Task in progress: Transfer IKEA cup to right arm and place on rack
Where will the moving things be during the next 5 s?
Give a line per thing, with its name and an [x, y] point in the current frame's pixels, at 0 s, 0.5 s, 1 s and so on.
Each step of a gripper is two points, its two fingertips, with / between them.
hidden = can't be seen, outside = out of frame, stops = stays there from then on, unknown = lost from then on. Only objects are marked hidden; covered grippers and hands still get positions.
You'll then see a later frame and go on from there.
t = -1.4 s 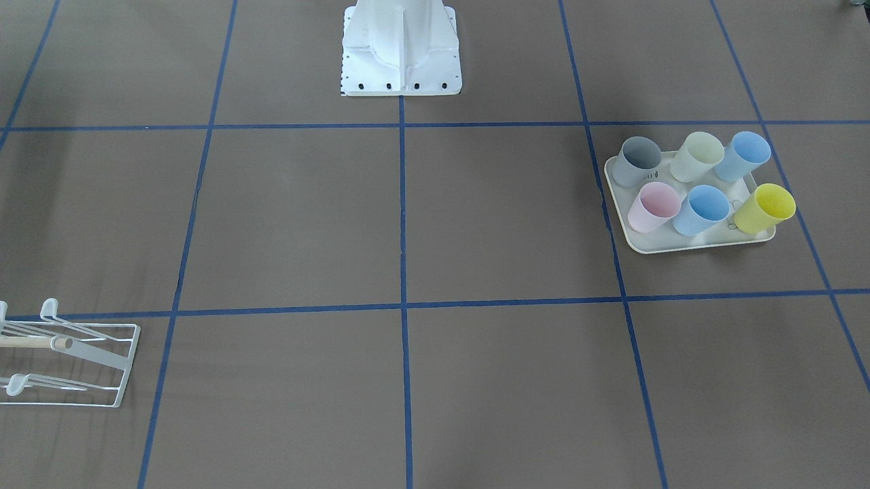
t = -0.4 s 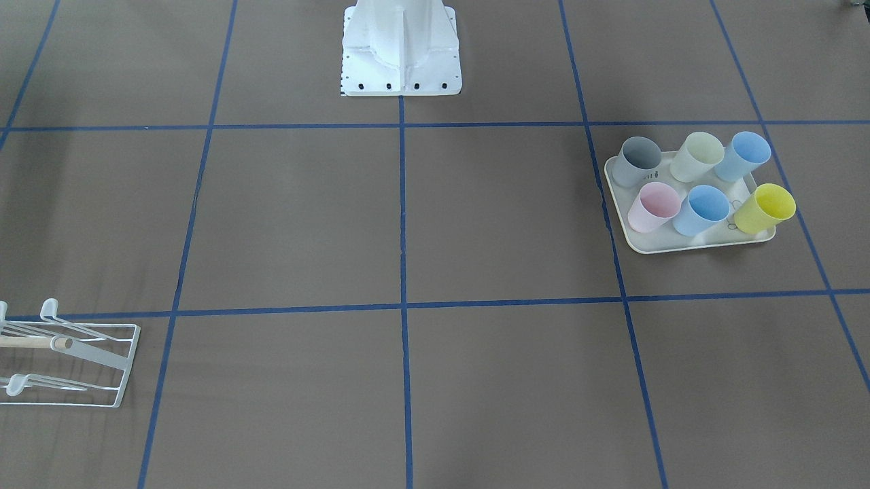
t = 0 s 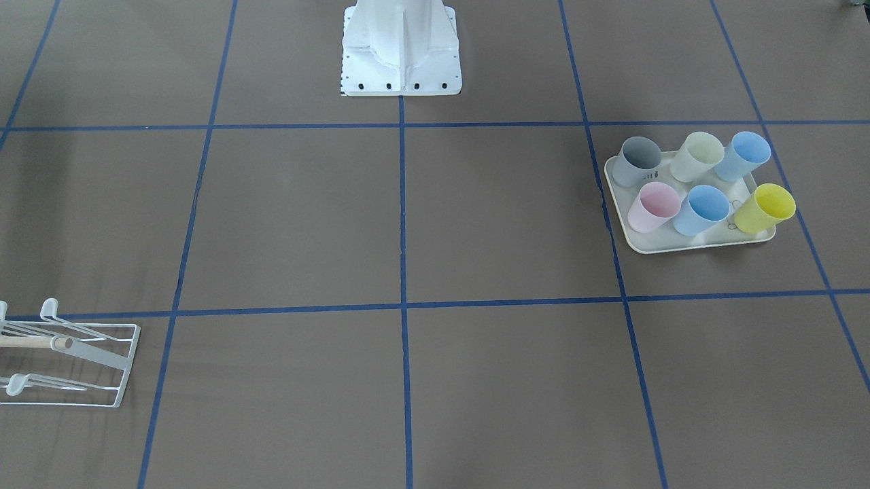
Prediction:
yellow cup: [764, 209] [764, 209] [764, 209] [764, 209] [764, 209] [765, 209] [776, 209] [820, 209] [835, 221] [799, 237] [764, 254]
robot's left gripper: outside outside outside/[842, 186] [847, 201]/[806, 196] [820, 204]/[783, 199] [799, 207]/[777, 204] [792, 210]/[791, 210] [845, 204]/[844, 204] outside outside [787, 237]/[786, 237]
robot's right gripper: outside outside outside outside outside outside outside outside outside [61, 232]/outside [167, 215]/[112, 225]

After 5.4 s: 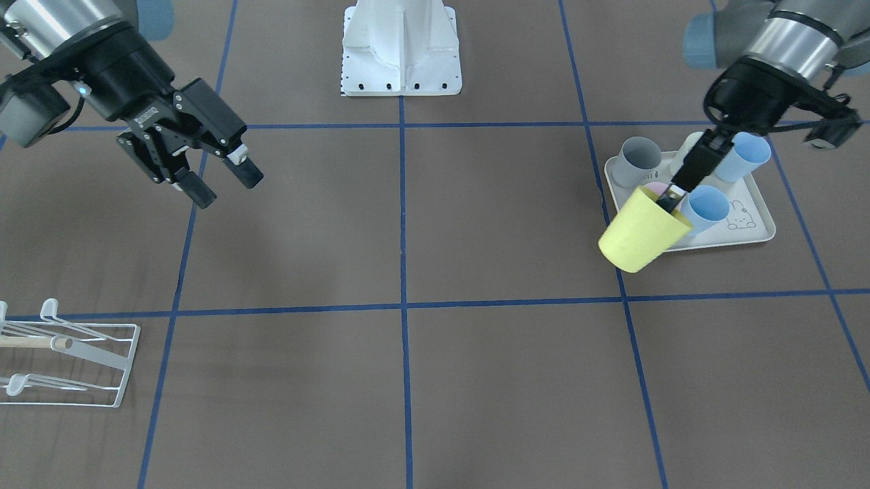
yellow cup: [643, 230] [584, 191] [524, 153] [473, 122] [445, 109] [430, 106] [423, 104] [417, 101] [411, 98] [390, 108] [375, 115]
robot's left gripper: [659, 213]/[659, 213] [555, 175]/[555, 175] [513, 145]/[513, 145] [468, 111]/[469, 111] [443, 102]/[444, 102] [433, 100]/[434, 100] [425, 96]/[426, 96] [417, 88]/[418, 88] [414, 88]/[416, 88] [408, 81]/[434, 77] [412, 79]/[443, 70]
robot's right gripper: [259, 182]/[215, 202] [349, 145]/[312, 177] [390, 116]/[365, 157] [405, 104]/[385, 147] [420, 92]/[399, 136] [424, 88]/[403, 133] [422, 89]/[402, 134] [421, 91]/[401, 136] [421, 105]/[408, 135] [418, 107]/[405, 137] [348, 143]/[340, 175]

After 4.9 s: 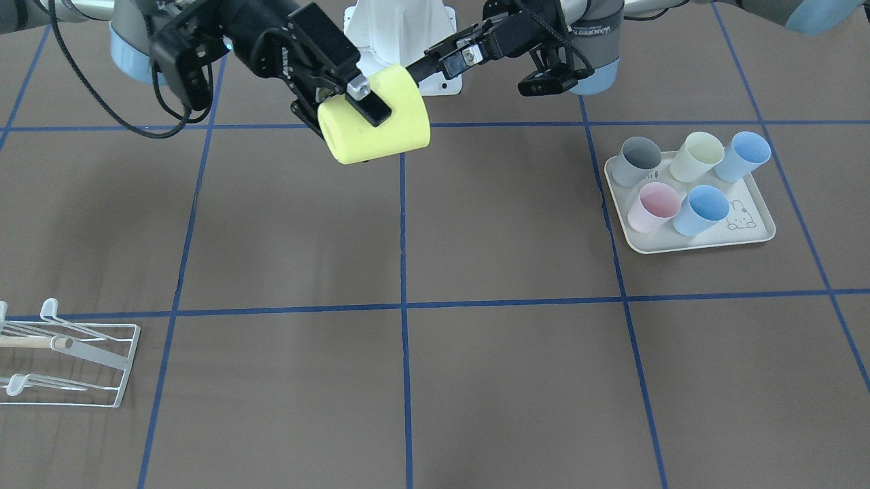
robot's left gripper: [410, 78]/[443, 71] [421, 97]/[443, 78] [455, 123]/[455, 98] [512, 131]/[501, 107] [537, 137]/[517, 116] stops
robot's right gripper: [380, 124]/[370, 157] [207, 217]/[197, 242] [10, 273]/outside outside outside outside outside outside outside stops

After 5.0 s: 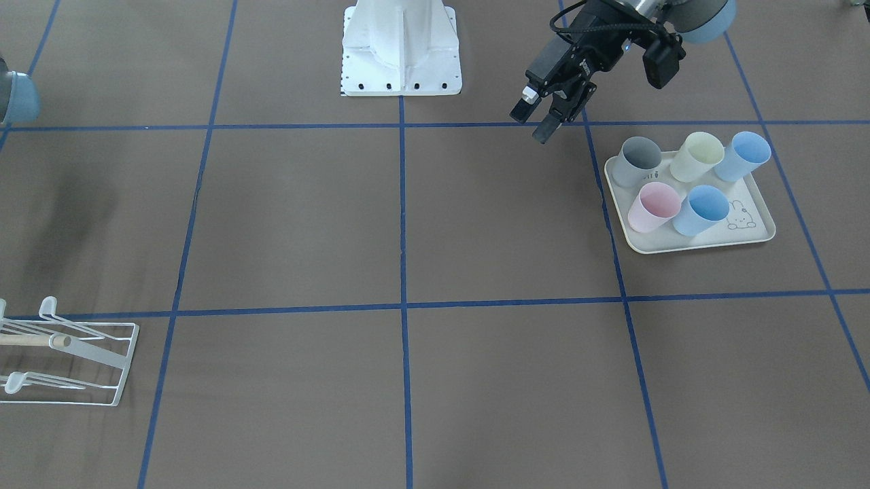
robot's left gripper: [537, 140]/[517, 121] [537, 140]/[517, 120] [562, 146]/[535, 130] [666, 163]/[623, 152] [745, 166]/[693, 155] [753, 184]/[703, 172] [755, 196]/[706, 183] [749, 206]/[705, 195] [744, 213]/[706, 203] [737, 217]/[707, 209] [723, 216]/[718, 215]
robot's right gripper: outside outside outside [44, 240]/outside [128, 221]/[87, 241] [169, 211]/[133, 231] [187, 208]/[151, 229] stops

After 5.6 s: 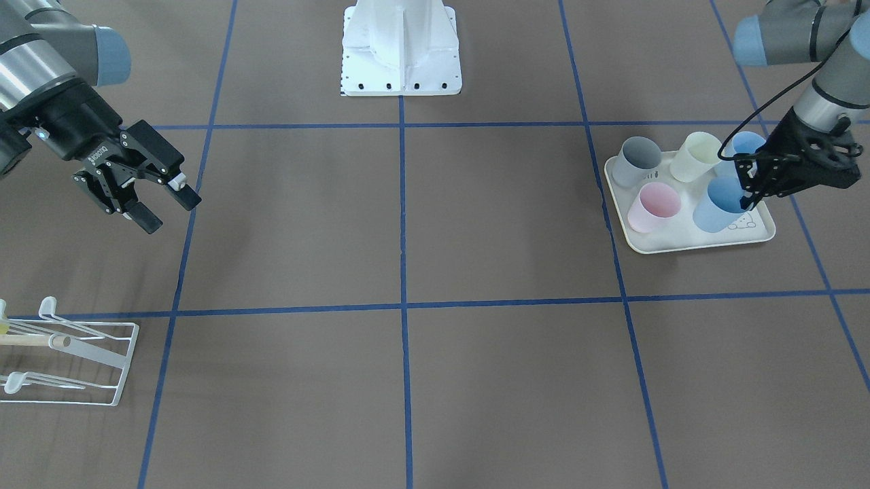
light blue cup: [722, 204] [752, 228] [783, 253] [716, 223] [648, 192] [566, 154] [511, 130] [483, 120] [457, 109] [438, 98] [423, 89]
robot's left gripper: [744, 206]/[742, 206] [806, 216]/[804, 216] [808, 240]/[807, 240] [725, 236]/[724, 237] [647, 197]/[647, 197] [555, 148]/[556, 148] [511, 127]/[512, 127] [478, 119]/[479, 119] [457, 108]/[458, 108] [438, 99]/[439, 99] [423, 88]/[424, 88]
robot's right gripper: [196, 207]/[160, 229] [202, 205]/[165, 228] [229, 202]/[192, 226] [303, 187]/[269, 213] [359, 151]/[332, 182] [399, 104]/[376, 146] [413, 74]/[395, 124] [419, 70]/[402, 121] stops

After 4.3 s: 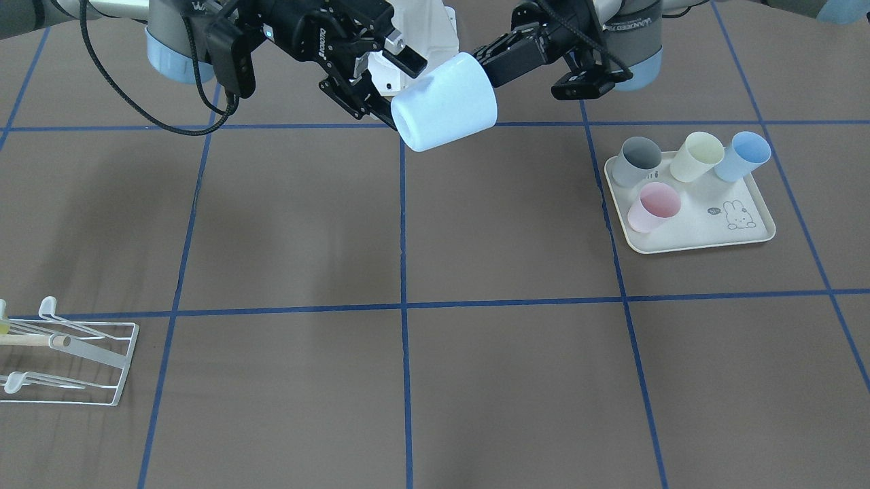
light blue cup: [444, 102] [429, 92] [419, 85] [419, 85] [419, 84] [366, 119] [292, 169] [149, 269] [43, 344] hidden hidden
robot's left gripper: [446, 102]/[447, 102] [429, 93]/[429, 93] [421, 86]/[422, 86] [420, 85]/[421, 85] [414, 82]/[435, 75] [421, 71]/[447, 57] [448, 93]/[466, 72] [524, 128]/[522, 106] [589, 146]/[576, 125] stops
robot's right gripper: [421, 74]/[404, 123] [422, 74]/[405, 124] [423, 77]/[406, 125] [425, 89]/[413, 124] [424, 88]/[413, 124] [393, 97]/[384, 136] [296, 171]/[283, 205] [175, 274]/[146, 294] [6, 373]/outside outside outside

